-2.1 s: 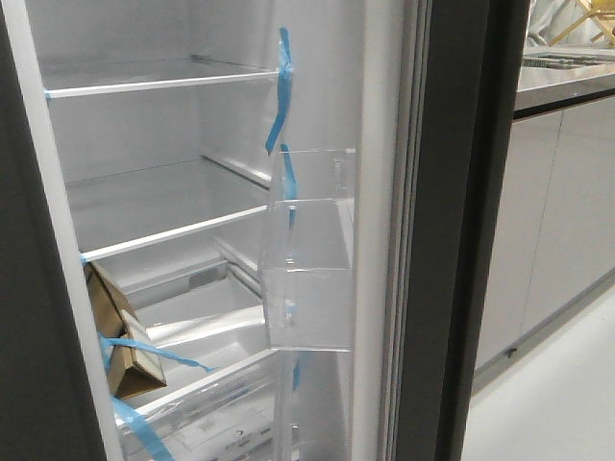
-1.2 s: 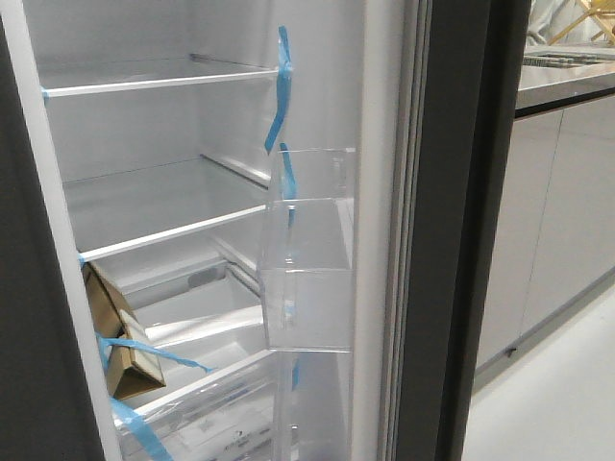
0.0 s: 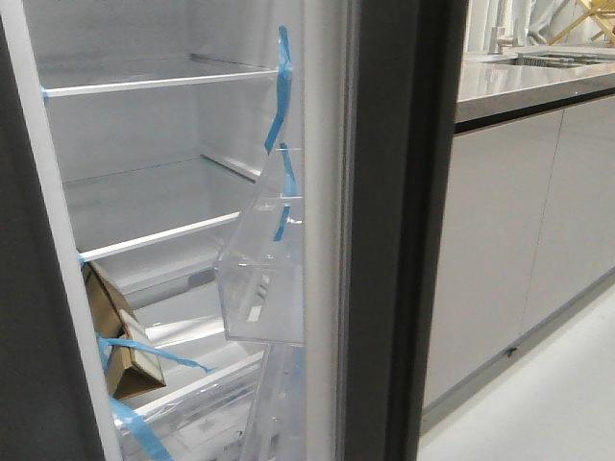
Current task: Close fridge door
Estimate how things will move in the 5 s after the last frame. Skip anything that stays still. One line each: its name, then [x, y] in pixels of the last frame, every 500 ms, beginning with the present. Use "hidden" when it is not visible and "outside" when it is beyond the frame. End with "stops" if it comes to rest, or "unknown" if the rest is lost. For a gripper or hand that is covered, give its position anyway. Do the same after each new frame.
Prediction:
dark grey fridge door: [354, 230] [309, 230] [273, 226] [252, 223] [242, 223] [235, 223] [231, 223] [229, 223] [227, 223] [224, 223] [220, 223]

